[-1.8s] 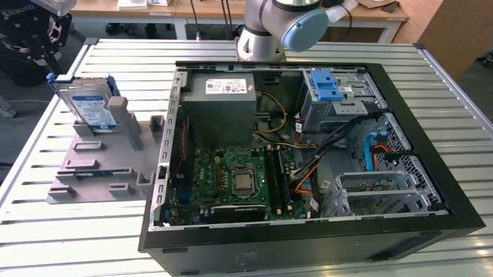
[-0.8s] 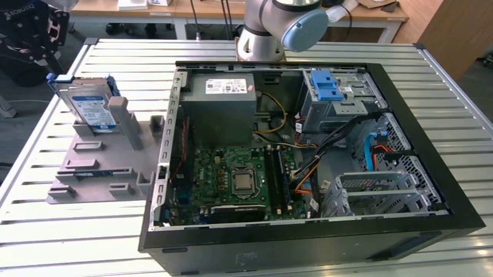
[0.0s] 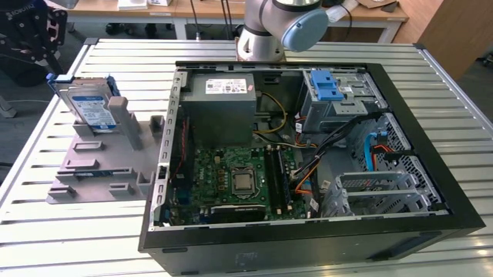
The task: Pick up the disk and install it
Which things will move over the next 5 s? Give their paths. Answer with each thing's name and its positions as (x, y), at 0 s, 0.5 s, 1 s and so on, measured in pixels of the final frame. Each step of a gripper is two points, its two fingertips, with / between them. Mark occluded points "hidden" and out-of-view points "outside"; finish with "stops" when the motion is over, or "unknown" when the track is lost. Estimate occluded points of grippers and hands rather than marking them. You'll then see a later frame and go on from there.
black robot gripper: (57, 76)/(62, 73) (57, 76)/(62, 73) (57, 76)/(62, 73) (57, 76)/(62, 73) (57, 76)/(62, 73) (57, 77)/(62, 73) (57, 77)/(62, 73) (56, 79)/(63, 73) (53, 82)/(65, 73) (52, 84)/(66, 73) (52, 86)/(66, 74)

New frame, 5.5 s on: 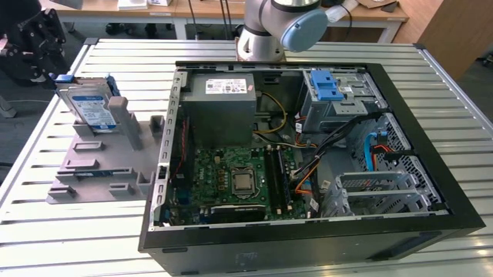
black robot gripper: (53, 88)/(66, 76) (54, 89)/(67, 76) (55, 89)/(68, 77) (56, 90)/(69, 77) (57, 91)/(70, 78) (58, 92)/(71, 78) (59, 93)/(72, 79) (60, 94)/(73, 80) stops

